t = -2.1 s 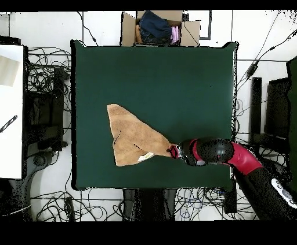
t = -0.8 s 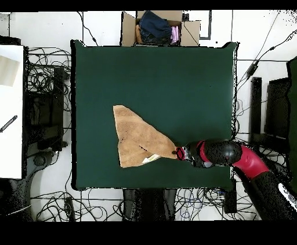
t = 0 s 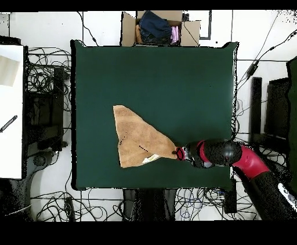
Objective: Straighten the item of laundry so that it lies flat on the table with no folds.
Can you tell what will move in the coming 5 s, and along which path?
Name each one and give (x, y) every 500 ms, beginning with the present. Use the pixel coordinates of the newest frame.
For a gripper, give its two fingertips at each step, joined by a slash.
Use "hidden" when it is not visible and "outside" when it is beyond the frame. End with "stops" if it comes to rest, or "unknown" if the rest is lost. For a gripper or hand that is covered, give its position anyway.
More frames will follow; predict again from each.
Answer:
gripper: (172, 151)/(172, 151) (170, 149)/(176, 148) (170, 148)/(177, 146) (169, 150)/(175, 148) (166, 152)/(173, 150) (163, 150)/(170, 148) (158, 148)/(165, 146) (152, 148)/(159, 146) (152, 148)/(159, 145) (153, 147)/(159, 145) (150, 143)/(157, 141)

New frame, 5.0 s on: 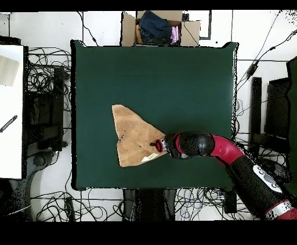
tan towel: (138, 139) (137, 138) (137, 138) (137, 138) (137, 138) (137, 138) (136, 136) (134, 134) (132, 133) stops
gripper: (150, 143)/(157, 140) (149, 141)/(156, 138) (148, 141)/(155, 139) (149, 141)/(155, 139) (150, 141)/(156, 139) (154, 139)/(160, 137) (154, 136)/(159, 133) (151, 133)/(156, 128) (145, 134)/(149, 128) (145, 138)/(150, 133) (150, 141)/(155, 135)

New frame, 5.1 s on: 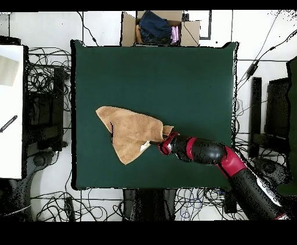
gripper: (150, 141)/(155, 136) (150, 144)/(155, 139) (148, 147)/(154, 141) (148, 149)/(153, 143) (149, 150)/(154, 145) (151, 150)/(156, 145) (154, 149)/(159, 144) (153, 149)/(159, 144) (150, 147)/(156, 142) (147, 145)/(153, 140) (144, 146)/(150, 141)

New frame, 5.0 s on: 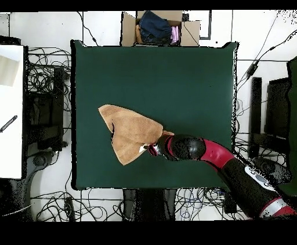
gripper: (144, 146)/(150, 141) (144, 145)/(150, 140) (143, 141)/(149, 136) (144, 140)/(150, 135) (145, 139)/(151, 135) (145, 137)/(152, 133) (145, 133)/(152, 130) (152, 126)/(160, 124) (166, 120)/(174, 121) (161, 124)/(169, 124) (155, 128)/(163, 127)

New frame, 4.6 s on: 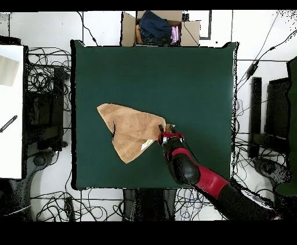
gripper: (159, 125)/(167, 125) (155, 128)/(164, 127) (157, 129)/(165, 128) (155, 130)/(163, 129) (151, 131)/(159, 131) (149, 132)/(157, 131) (150, 132)/(158, 131) (151, 132)/(159, 131) (154, 131)/(162, 130) stops

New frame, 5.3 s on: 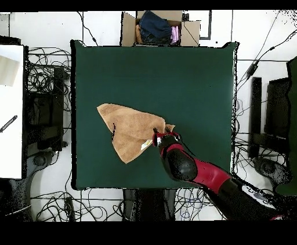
gripper: (154, 128)/(163, 127) (152, 129)/(160, 127) (146, 135)/(154, 132) (147, 149)/(155, 146) (155, 145)/(164, 142) (159, 139)/(168, 136) (160, 136)/(169, 134) (160, 134)/(169, 132) (158, 132)/(167, 130) (157, 133)/(165, 131) (156, 135)/(165, 133)

